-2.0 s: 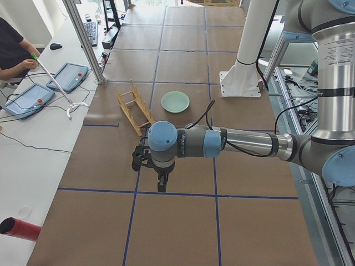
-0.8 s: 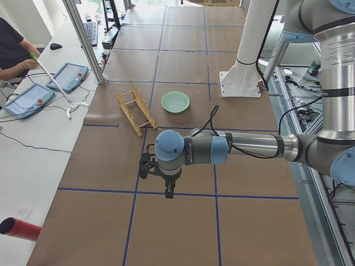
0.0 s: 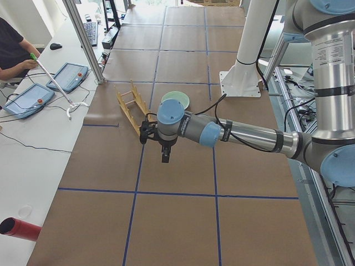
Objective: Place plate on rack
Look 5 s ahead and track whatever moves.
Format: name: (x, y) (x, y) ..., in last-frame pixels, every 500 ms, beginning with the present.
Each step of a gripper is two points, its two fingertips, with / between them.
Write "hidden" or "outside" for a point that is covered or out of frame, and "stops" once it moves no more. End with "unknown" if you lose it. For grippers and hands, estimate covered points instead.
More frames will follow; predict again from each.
light green plate: (175, 102) (175, 102) (175, 102) (175, 102) (175, 102) (175, 102) (174, 100) (160, 85) (147, 70) (135, 65) (124, 70)
black robot gripper: (165, 162)/(166, 157) (169, 123)/(169, 119) (171, 104)/(170, 101) (171, 101)/(171, 98) (172, 98)/(172, 94) (173, 95)/(173, 93) (173, 92)/(173, 91) (162, 76)/(161, 75) (150, 61)/(149, 59) (137, 58)/(137, 56) (123, 66)/(123, 64)

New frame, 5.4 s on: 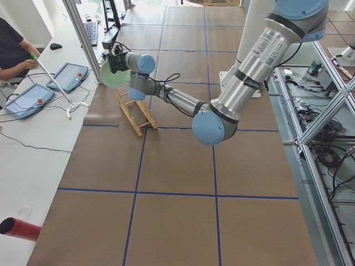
light green plate: (115, 73) (120, 78) (122, 82) (124, 86) stops
black robot gripper: (113, 73)/(114, 70) (118, 77)/(118, 74) (119, 81)/(120, 78) (121, 85)/(121, 82) (120, 83)/(121, 80) (120, 89)/(122, 85) (126, 126)/(128, 121) (131, 162)/(134, 157) (138, 196)/(141, 191) (154, 203)/(156, 198) (157, 203)/(159, 197)

